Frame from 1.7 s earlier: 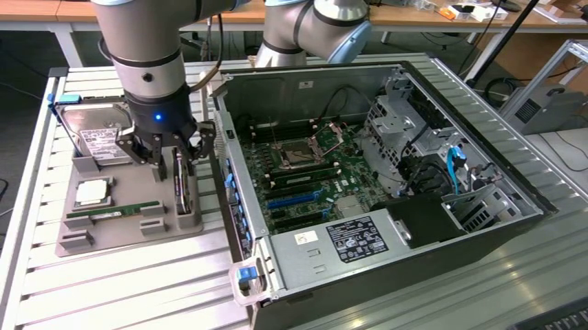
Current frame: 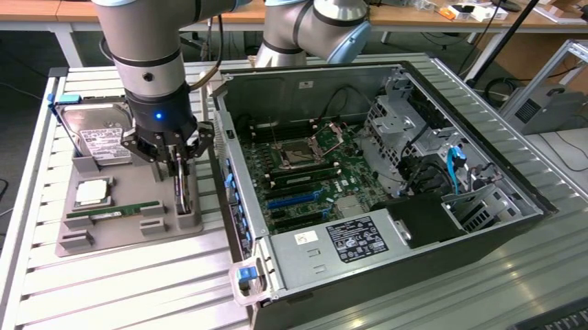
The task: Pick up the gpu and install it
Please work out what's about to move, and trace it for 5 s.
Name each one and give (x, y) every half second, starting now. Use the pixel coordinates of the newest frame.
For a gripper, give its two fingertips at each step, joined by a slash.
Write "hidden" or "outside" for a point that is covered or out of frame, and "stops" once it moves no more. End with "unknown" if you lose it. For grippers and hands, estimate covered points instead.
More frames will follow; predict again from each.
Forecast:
graphics card: (182, 181) (182, 181) (182, 181) (182, 181) (182, 181) (181, 179) (181, 178) (180, 177) (179, 175) (178, 172) (178, 170)
gripper: (212, 169)/(198, 170) (209, 169)/(200, 170) (209, 169)/(200, 170) (209, 169)/(200, 170) (209, 168)/(199, 169) (209, 166)/(199, 167) (209, 165)/(199, 166) (209, 163)/(199, 165) (208, 160)/(198, 161) (208, 156)/(197, 158) (207, 153)/(197, 154)

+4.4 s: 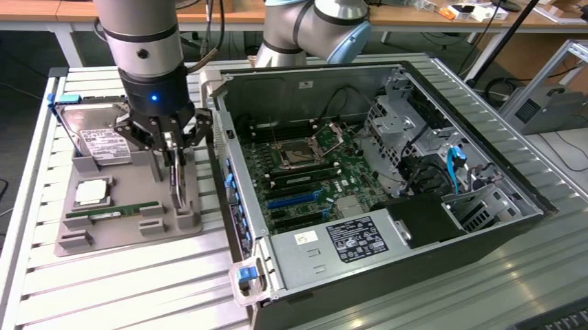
graphics card: (178, 172) (178, 170) (177, 168) (177, 167) (176, 165) (176, 164) (175, 162) (175, 161) stops
gripper: (208, 158)/(198, 159) (207, 153)/(197, 154) (207, 152)/(197, 153) (207, 151)/(196, 152) (207, 149)/(196, 150) (206, 148)/(196, 149) (206, 147)/(196, 148) (206, 145)/(195, 146) (206, 143)/(195, 144) stops

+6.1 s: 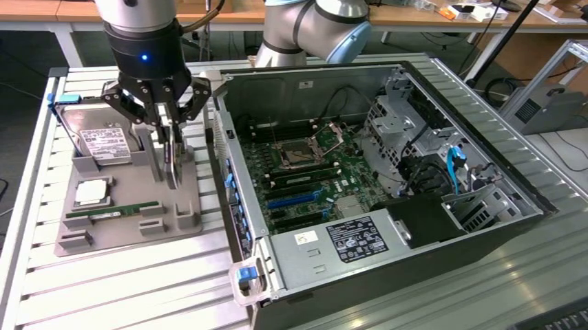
graphics card: (172, 153) (172, 152) (172, 150) (171, 148) (171, 147) (171, 146) (170, 145) (170, 144) stops
gripper: (204, 135)/(193, 136) (204, 134)/(193, 135) (204, 133)/(193, 133) (204, 130)/(193, 131) (203, 129)/(192, 130) (203, 127)/(192, 128) (203, 126)/(192, 127) (203, 125)/(192, 126) stops

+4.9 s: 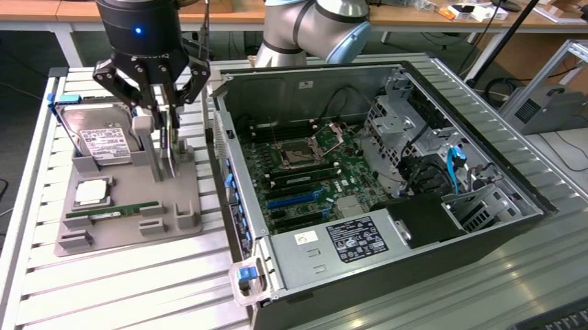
graphics card: (169, 140) (168, 138) (168, 136) (167, 134) (167, 132) (167, 131) (167, 129) (166, 127) stops
gripper: (202, 121)/(191, 122) (202, 119)/(190, 120) (201, 116)/(190, 117) (201, 114)/(189, 115) (201, 112)/(189, 113) (201, 111)/(189, 112) (200, 109)/(189, 110) (200, 107)/(188, 108) (200, 106)/(188, 107) stops

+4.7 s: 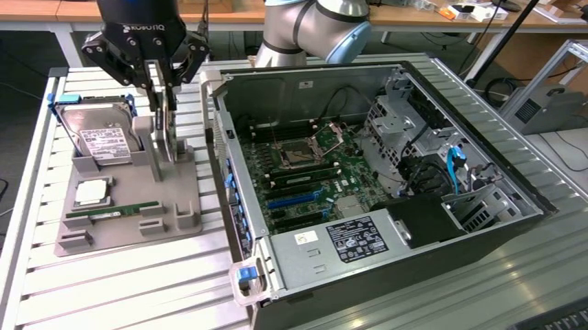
graphics card: (165, 124) (165, 122) (164, 120) (164, 117) (164, 115) (163, 113) (163, 111) (162, 109) (162, 107) stops
gripper: (199, 103)/(187, 104) (199, 101)/(187, 102) (199, 100)/(187, 100) (199, 97)/(186, 98) (198, 95)/(186, 96) (198, 92)/(185, 93) (198, 90)/(185, 91) (197, 88)/(185, 89) (197, 86)/(184, 87) stops

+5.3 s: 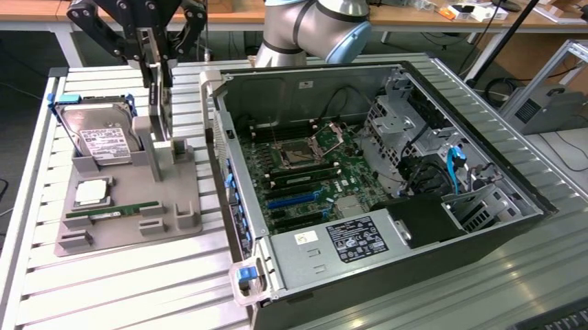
graphics card: (161, 102) (160, 100) (160, 99) (160, 97) (160, 96) (159, 95) (159, 93) (159, 91) stops
gripper: (196, 81)/(183, 82) (196, 79)/(183, 80) (196, 77)/(183, 78) (195, 76)/(182, 76) (195, 74)/(182, 75) (195, 73)/(182, 74) (195, 72)/(182, 73) (195, 71)/(182, 72) stops

